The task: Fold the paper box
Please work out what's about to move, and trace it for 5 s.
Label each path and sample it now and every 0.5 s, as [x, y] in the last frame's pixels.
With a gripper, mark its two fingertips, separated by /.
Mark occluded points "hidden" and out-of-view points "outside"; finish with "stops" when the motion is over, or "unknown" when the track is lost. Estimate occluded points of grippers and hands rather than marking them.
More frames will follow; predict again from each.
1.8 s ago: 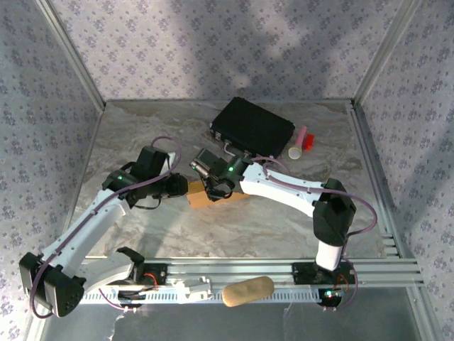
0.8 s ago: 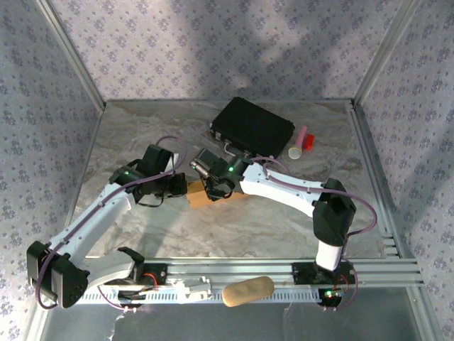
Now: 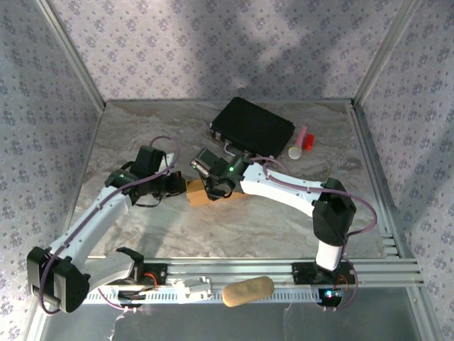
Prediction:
robot's left gripper: [186, 188]/[186, 188] [185, 189]/[185, 189] [185, 190]/[185, 190] [179, 194]/[187, 193] [175, 187]/[185, 179] [178, 185]/[182, 179] [180, 185]/[182, 182] [182, 185]/[182, 185] [175, 193]/[180, 187] [178, 188]/[183, 181] [180, 187]/[183, 183]

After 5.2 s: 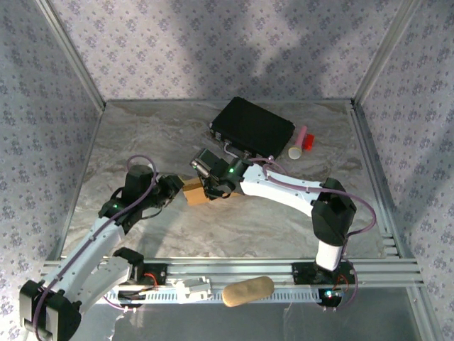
robot's right gripper: [204, 179]/[207, 188] [203, 178]/[207, 188] [204, 178]/[207, 188] [203, 178]/[207, 188] [203, 178]/[207, 188] [203, 178]/[207, 189] [203, 177]/[207, 189] [216, 168]/[223, 189] [248, 165]/[258, 184] [246, 160]/[254, 176] [243, 163]/[248, 174]

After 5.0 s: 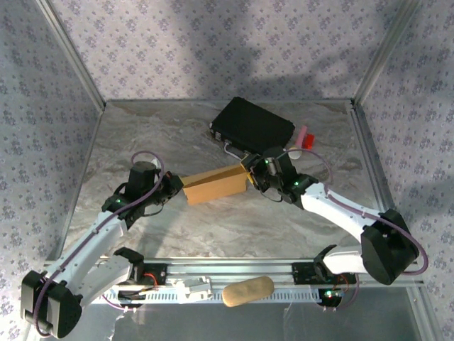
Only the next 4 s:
brown cardboard box: [215, 185] [215, 184] [216, 184] [216, 184] [216, 184] [220, 185] [225, 188] stops
robot's left gripper: [182, 184]/[182, 183] [182, 184]/[183, 183] [176, 192]/[184, 186] [182, 189]/[187, 185] [186, 186]/[186, 186] [192, 192]/[194, 191] [195, 215]/[203, 212] [155, 189]/[172, 174] [120, 191]/[143, 180]
robot's right gripper: [243, 164]/[248, 174] [245, 168]/[247, 173] [246, 169]/[247, 172] [246, 169]/[247, 172] [246, 169]/[247, 171] [250, 172]/[253, 178] [264, 202]/[269, 209] [292, 168]/[314, 182] [310, 185]/[336, 191]

